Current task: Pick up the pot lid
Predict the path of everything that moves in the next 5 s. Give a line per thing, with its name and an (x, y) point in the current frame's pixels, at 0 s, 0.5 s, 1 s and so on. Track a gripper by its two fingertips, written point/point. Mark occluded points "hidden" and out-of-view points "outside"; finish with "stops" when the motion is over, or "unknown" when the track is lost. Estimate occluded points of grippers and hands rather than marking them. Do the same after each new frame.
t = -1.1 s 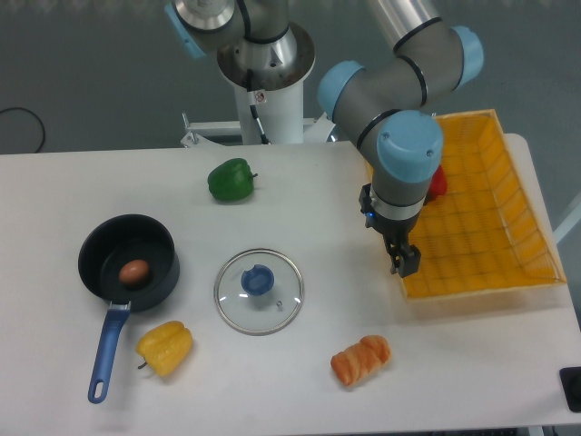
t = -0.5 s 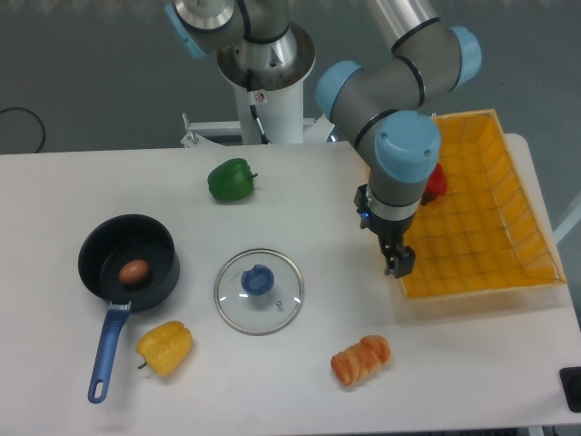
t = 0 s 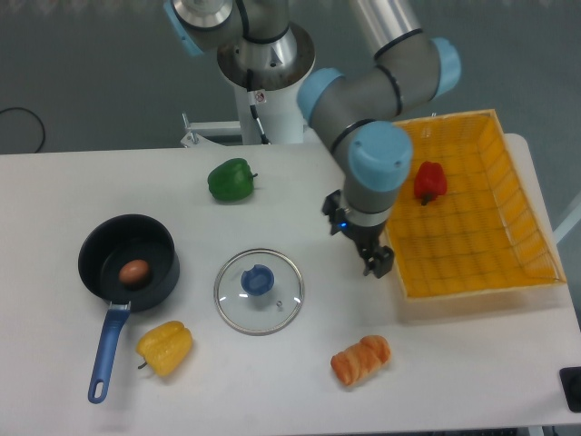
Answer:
gripper: (372, 269)/(341, 232) (312, 283)/(279, 249) (280, 293)/(252, 256) (276, 297)/(250, 260) (274, 298)/(249, 261) (274, 303)/(250, 266) (273, 304)/(248, 268) (274, 302)/(253, 269) (273, 300)/(255, 272) stops

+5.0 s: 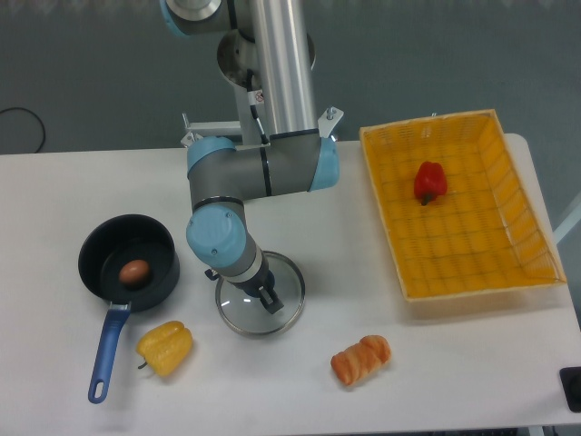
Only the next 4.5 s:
glass pot lid with blue knob: (261, 293) (262, 292) (270, 288) (287, 278) (308, 264) (328, 250) (335, 245) stops
gripper: (271, 297)/(257, 275) (273, 295)/(258, 274) (279, 290)/(263, 269) (298, 282)/(281, 260) (332, 257)/(314, 235) (347, 247)/(330, 225) stops

